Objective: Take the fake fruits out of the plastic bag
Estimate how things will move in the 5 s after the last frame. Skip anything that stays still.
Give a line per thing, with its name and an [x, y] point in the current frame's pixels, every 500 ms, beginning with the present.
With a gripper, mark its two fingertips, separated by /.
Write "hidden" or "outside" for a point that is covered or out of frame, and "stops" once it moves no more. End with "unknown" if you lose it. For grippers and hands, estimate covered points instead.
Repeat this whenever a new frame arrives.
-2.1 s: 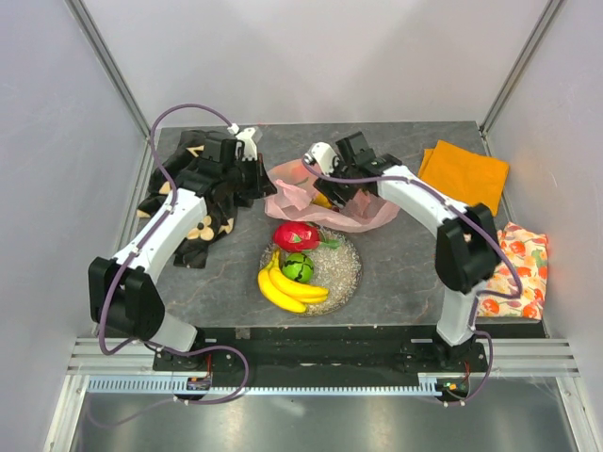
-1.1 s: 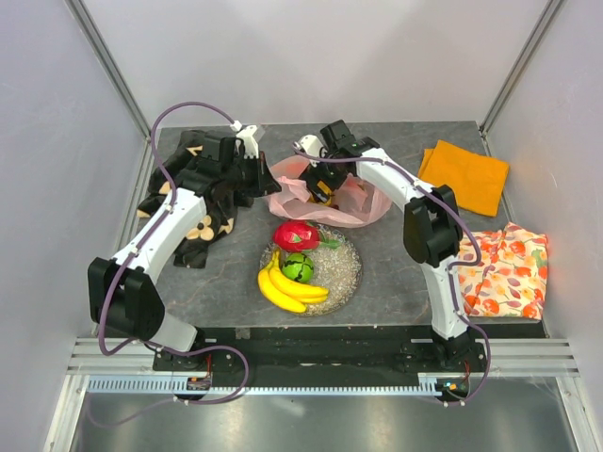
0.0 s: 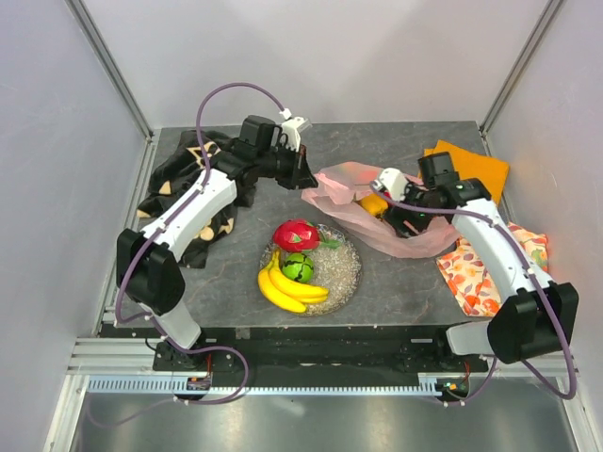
yellow bell pepper: [375, 204] [375, 210] [374, 204] [368, 193] [335, 235] [337, 250] [342, 259] [337, 254] stops
robot's left gripper: [317, 184]/[317, 184] [330, 192]/[330, 192] [329, 191]/[329, 191] [332, 185]/[332, 185] [334, 177]/[334, 177] stops
robot's right gripper: [397, 234]/[409, 214] [375, 219]/[387, 202] [370, 213]/[384, 197] [372, 194]/[386, 176] [346, 244]/[351, 220] [340, 257]/[344, 238] [352, 271]/[353, 251] [343, 261]/[346, 239] [348, 252]/[351, 222] [368, 200]/[377, 176] [361, 203]/[371, 188]

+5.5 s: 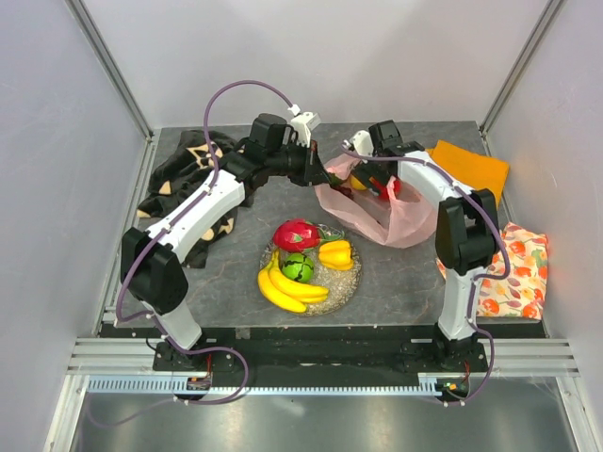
pink plastic bag: [380, 200] [382, 199] [385, 195] [386, 191] [387, 190] [387, 190] [386, 194] [384, 200] [380, 198] [384, 205] [388, 212]
red apple: [387, 187] [382, 182] [369, 219] [346, 263] [335, 274] [332, 279] [329, 279] stops
dark red grapes: [347, 193] [345, 191] [344, 191] [343, 191] [343, 191] [343, 191] [344, 192] [345, 192] [345, 192] [350, 198] [356, 204]
robot's left gripper: [331, 180]/[331, 180] [331, 180]/[331, 180] [334, 180]/[334, 180] [333, 177]/[333, 177] [329, 177]/[329, 177] [330, 177]/[330, 177] [330, 177]/[330, 177] [331, 179]/[331, 179] [331, 180]/[331, 180] [340, 199]/[340, 199] [350, 172]/[350, 172]
robot's right gripper: [376, 191]/[394, 171] [377, 193]/[394, 176] [376, 213]/[389, 187] [347, 283]/[345, 256] [333, 281]/[335, 256] [328, 290]/[329, 263] [327, 264]/[330, 231] [361, 195]/[373, 174] [359, 189]/[377, 172] [418, 232]/[441, 215] [416, 215]/[436, 195]

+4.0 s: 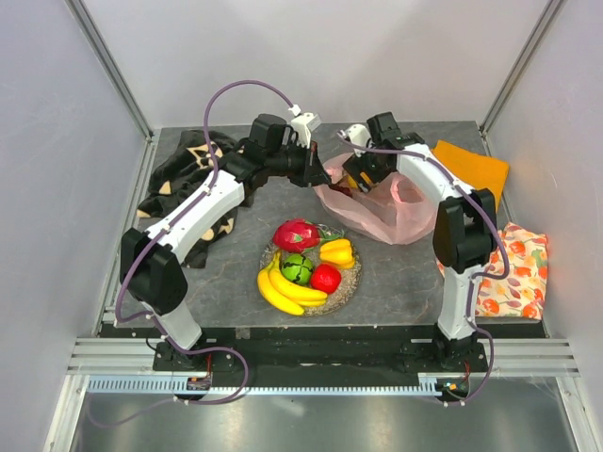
pink plastic bag: [380, 198] [384, 205] [389, 213] [393, 220] [397, 227] [391, 229] [391, 229] [393, 228] [396, 228] [386, 221] [378, 215]
yellow-orange citrus fruit: [359, 180] hidden hidden hidden hidden hidden hidden [382, 209] [386, 206] [374, 204] hidden
dark red grapes: [345, 192] [351, 198] [356, 204] [362, 210] [367, 216] [364, 225] [367, 224] [369, 225] [373, 229] [365, 218] [358, 208]
robot's left gripper: [331, 181]/[331, 181] [341, 199]/[341, 199] [351, 168]/[351, 168] [353, 186]/[353, 186] [314, 187]/[314, 187] [313, 178]/[313, 178] [326, 176]/[326, 176] [329, 172]/[329, 172] [332, 163]/[332, 163] [328, 156]/[328, 156] [334, 162]/[334, 162]
robot's right gripper: [362, 189]/[380, 172] [417, 230]/[440, 213] [422, 217]/[442, 198] [441, 230]/[461, 208] [378, 224]/[385, 205] [383, 258]/[394, 232] [361, 226]/[372, 204] [356, 206]/[366, 187] [364, 219]/[366, 214] [353, 210]/[365, 187] [352, 204]/[366, 183]

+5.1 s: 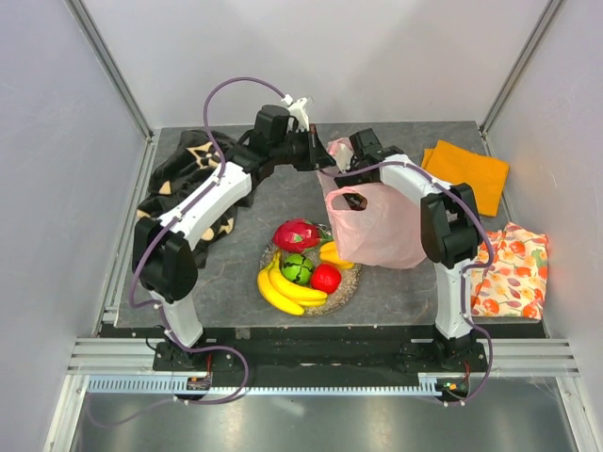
pink plastic bag: [378, 214] [390, 212] [398, 212] [395, 215] [392, 218] [386, 214] [380, 209] [381, 210] [383, 212] [387, 213] [391, 212]
yellow-orange citrus fruit: hidden hidden [377, 196] hidden hidden [376, 196] [372, 192] [378, 198] [384, 202] [387, 197] [372, 216]
dark red grapes: [358, 207] hidden hidden hidden [362, 213] [366, 217] [368, 219] [368, 220] [368, 222] [368, 221] hidden
robot's left gripper: [336, 163]/[336, 163] [346, 149]/[346, 149] [341, 153]/[341, 153] [333, 163]/[333, 163] [334, 160]/[334, 160] [335, 160]/[335, 160] stops
robot's right gripper: [353, 201]/[366, 183] [369, 189]/[374, 182] [371, 206]/[384, 188] [368, 217]/[377, 206] [358, 211]/[370, 195] [344, 191]/[364, 174] [345, 198]/[365, 181] [360, 201]/[381, 183] [372, 204]/[385, 192] [372, 198]/[385, 185] [368, 189]/[380, 172]

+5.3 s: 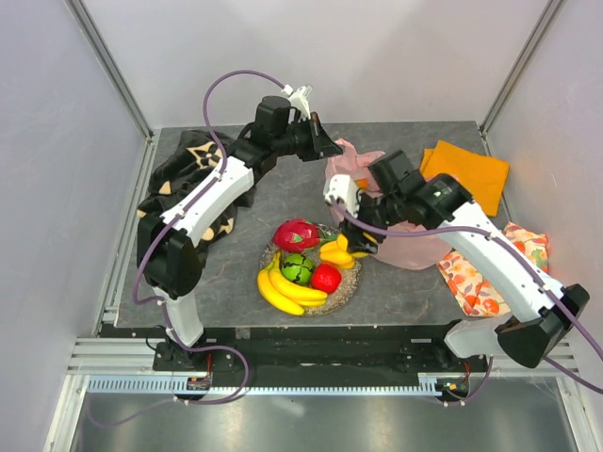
yellow-orange citrus fruit: [353, 245] [361, 282] hidden hidden hidden hidden hidden hidden hidden hidden [347, 281]
robot's left gripper: [342, 151]/[342, 151] [334, 156]/[334, 156] [332, 158]/[332, 158] [331, 160]/[331, 160] [330, 165]/[330, 165] [331, 166]/[331, 166] [333, 168]/[333, 168] [333, 173]/[333, 173] [332, 174]/[332, 174] stops
robot's right gripper: [348, 248]/[352, 227] [356, 292]/[351, 271] [352, 291]/[343, 270] [353, 294]/[342, 275] [354, 300]/[339, 275] [360, 292]/[345, 261] [369, 289]/[369, 289] [365, 295]/[365, 295] [361, 294]/[361, 294] [369, 291]/[367, 288] [373, 226]/[382, 191]

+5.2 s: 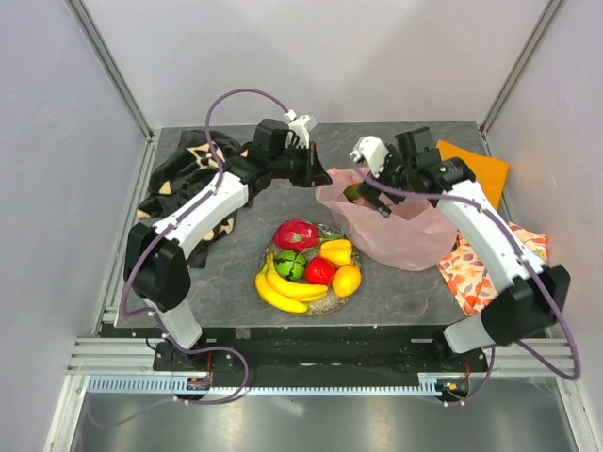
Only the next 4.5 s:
pink plastic bag: [392, 218] [391, 221] [390, 226] [386, 220] [380, 214] [376, 207] [377, 206] [375, 205] [371, 202] [370, 201]
dark red grapes: hidden [367, 219] [369, 223] [371, 227] [365, 222] [367, 218] [362, 214] [359, 211] [356, 207] [355, 206]
robot's left gripper: [331, 181]/[331, 181] [339, 175]/[339, 175] [333, 191]/[333, 191] [327, 195]/[327, 195] [325, 192]/[325, 192] [329, 190]/[329, 190] [317, 180]/[317, 180] [323, 179]/[323, 179] stops
robot's right gripper: [371, 205]/[388, 179] [390, 229]/[402, 213] [403, 277]/[410, 253] [369, 214]/[378, 195] [350, 194]/[367, 177] [346, 194]/[364, 181] [352, 197]/[371, 187] [342, 193]/[362, 187] [332, 191]/[355, 186] [350, 189]/[354, 188]

